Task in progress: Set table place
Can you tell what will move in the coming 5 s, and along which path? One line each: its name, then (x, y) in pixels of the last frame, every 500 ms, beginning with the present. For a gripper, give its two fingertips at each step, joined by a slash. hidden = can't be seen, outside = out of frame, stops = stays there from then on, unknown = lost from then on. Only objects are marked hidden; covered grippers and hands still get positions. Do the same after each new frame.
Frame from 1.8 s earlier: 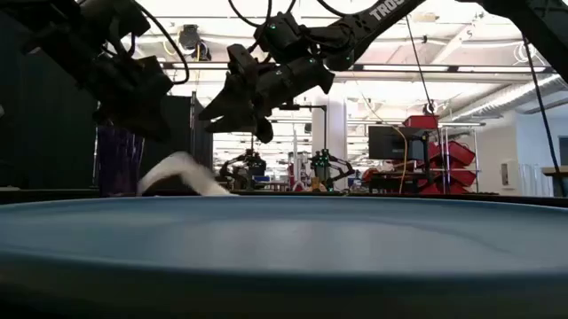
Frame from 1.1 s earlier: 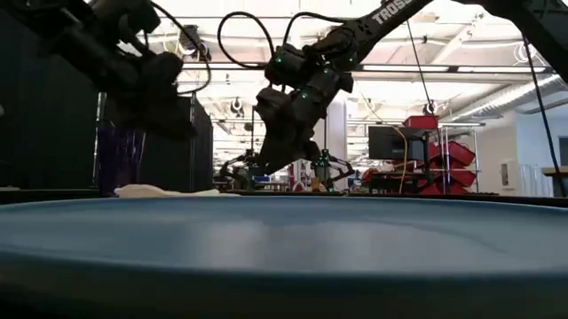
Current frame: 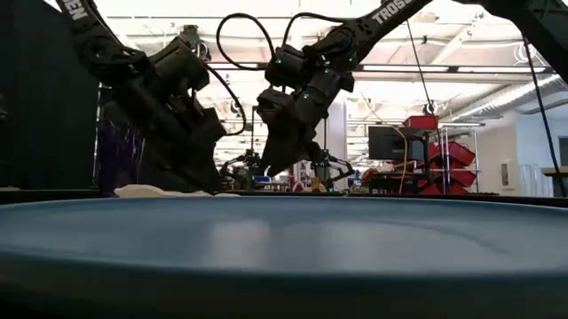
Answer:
white cloth napkin: (172, 193) (172, 195) (174, 195) (176, 195) (177, 196) (185, 196) (211, 197) (226, 197) stops
left gripper: (185, 193)/(222, 191) (178, 195)/(214, 194) (170, 192)/(199, 192) (165, 177)/(181, 175) (166, 164)/(176, 159) (167, 166)/(177, 160) (167, 166)/(177, 160) (167, 173)/(178, 166) (178, 174)/(188, 167) (195, 169)/(204, 163) (172, 182)/(184, 177)
right gripper: (260, 167)/(269, 175) (258, 165)/(267, 175) (256, 165)/(265, 175) (254, 171)/(262, 180) (253, 181)/(260, 189) (264, 189)/(272, 194) (286, 195)/(295, 198) (306, 180)/(314, 183) (309, 149)/(315, 153) (302, 116)/(306, 119) (301, 134)/(306, 140)

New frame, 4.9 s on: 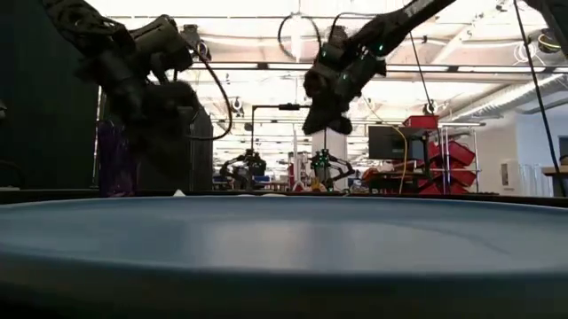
white cloth napkin: (226, 197) (226, 197) (226, 197) (226, 197) (226, 197) (226, 197) (226, 197) (250, 192) (257, 184) (254, 174) (247, 179)
left gripper: (173, 182)/(185, 175) (168, 185)/(182, 179) (163, 188)/(179, 183) (159, 192)/(177, 189) (156, 197)/(175, 195) (157, 198)/(174, 197) (161, 198)/(173, 197) (171, 177)/(179, 175) (177, 158)/(184, 155) (182, 144)/(187, 141) (182, 143)/(187, 140)
right gripper: (303, 129)/(307, 135) (296, 145)/(303, 153) (290, 161)/(299, 172) (288, 174)/(299, 183) (286, 188)/(300, 194) (288, 193)/(299, 197) (291, 195)/(298, 197) (284, 179)/(290, 181) (259, 159)/(264, 161) (228, 140)/(233, 142) (209, 152)/(215, 155)

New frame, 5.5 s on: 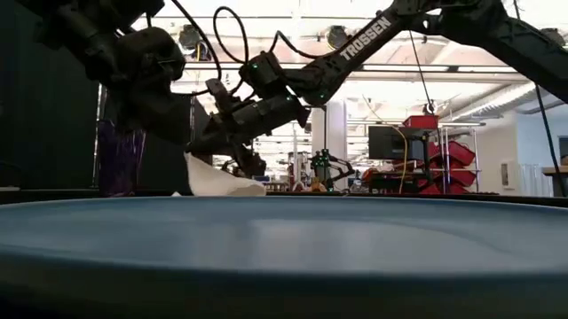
left gripper: (183, 145)/(188, 143) (182, 147)/(188, 144) (190, 148)/(203, 139) (198, 149)/(217, 134) (207, 158)/(222, 145) (214, 168)/(225, 166) (227, 186)/(234, 182) (230, 187)/(237, 183) (226, 193)/(235, 189) (222, 197)/(231, 195) (219, 192)/(225, 190)
right gripper: (185, 150)/(189, 153) (190, 144)/(197, 159) (242, 139)/(249, 152) (294, 133)/(301, 145) (305, 133)/(311, 144) stops

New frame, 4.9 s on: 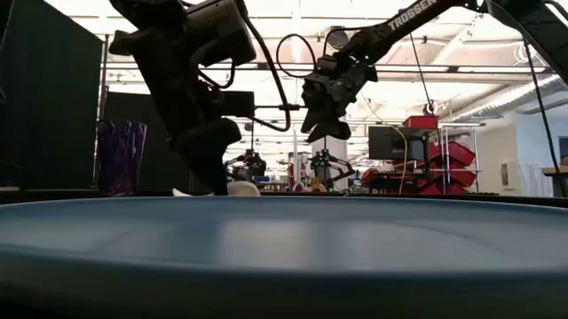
white cloth napkin: (222, 191) (216, 181) (195, 182) (179, 185) (175, 187) (171, 189) (170, 190) (170, 190) (170, 190) (170, 190) (163, 185)
left gripper: (221, 197)/(227, 195) (212, 173)/(218, 170) (189, 175)/(195, 173) (169, 177)/(175, 175) (152, 168)/(159, 167) (135, 159)/(143, 158) (118, 177)/(136, 175) (110, 194)/(132, 190) (124, 199)/(138, 196) (133, 200)/(141, 197) (130, 181)/(139, 176)

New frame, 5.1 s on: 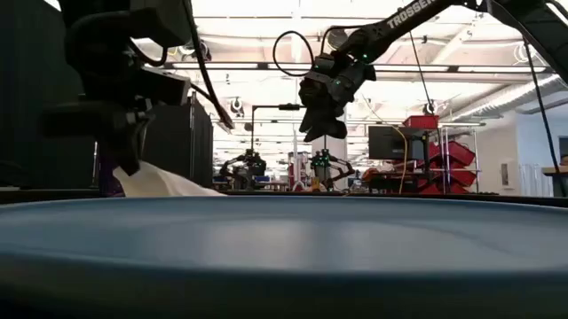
white cloth napkin: (162, 184) (152, 186) (142, 188) (134, 189) (130, 190) stops
left gripper: (130, 176)/(138, 171) (114, 177)/(123, 172) (99, 178)/(108, 174) (86, 181)/(96, 176) (77, 187)/(91, 181) (106, 172)/(118, 167) (123, 145)/(137, 140) (96, 137)/(122, 128) (77, 172)/(106, 165) (70, 184)/(95, 178) (66, 195)/(87, 188)
right gripper: (299, 131)/(304, 142) (299, 132)/(304, 143) (298, 133)/(304, 144) (298, 137)/(304, 147) (299, 144)/(304, 153) (303, 144)/(308, 154) (306, 145)/(310, 155) stops

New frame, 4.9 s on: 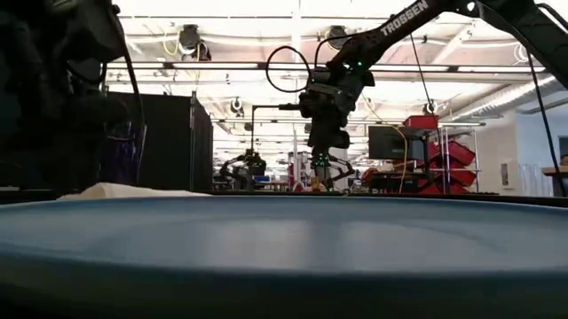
white cloth napkin: (129, 192) (131, 192) (133, 192) (133, 191) (128, 191) (121, 192) (121, 193) (121, 197) (78, 198) (59, 198) (51, 198)
left gripper: (65, 195)/(88, 188) (70, 196)/(86, 190) (79, 193)/(89, 189) (81, 185)/(90, 182) (75, 181)/(83, 178) (67, 184)/(78, 182) (75, 180)/(93, 177) (88, 197)/(101, 195) (39, 197)/(51, 195) (61, 146)/(74, 143) (91, 147)/(103, 143)

